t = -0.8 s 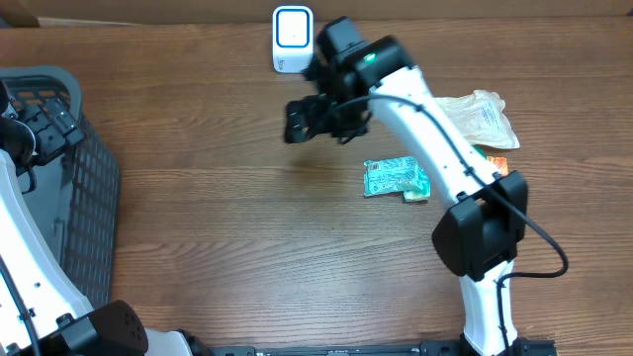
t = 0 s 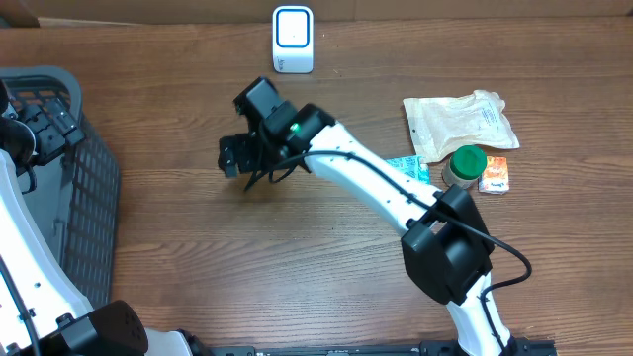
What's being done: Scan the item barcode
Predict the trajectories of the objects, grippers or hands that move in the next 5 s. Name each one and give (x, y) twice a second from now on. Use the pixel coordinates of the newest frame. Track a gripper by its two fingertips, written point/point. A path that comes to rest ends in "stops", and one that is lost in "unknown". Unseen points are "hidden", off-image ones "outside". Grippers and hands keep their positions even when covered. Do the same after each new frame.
robot's right gripper: (221, 168)/(261, 161) (198, 203)/(234, 188) (199, 202)/(234, 186) (206, 201)/(239, 184) (229, 203)/(267, 181) (284, 178)/(334, 151) (403, 230)/(464, 198) (446, 220)/(513, 194) (438, 172)/(503, 148) (423, 205)/(478, 179) (419, 213)/(470, 189)

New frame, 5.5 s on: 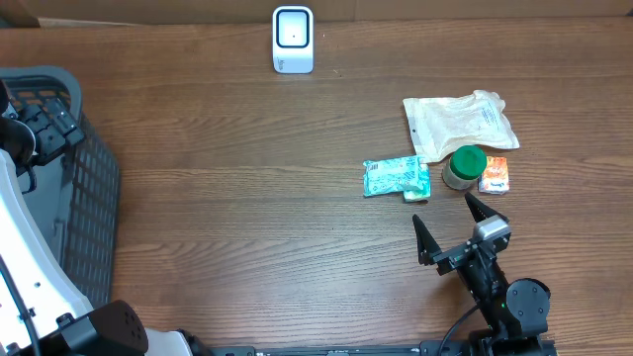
robot's left gripper: (18, 170)/(72, 133) (18, 171)/(72, 133) (18, 170)/(73, 133) (63, 182)/(129, 154) (106, 245)/(166, 221) (139, 205)/(195, 195) (152, 211)/(203, 203) stops

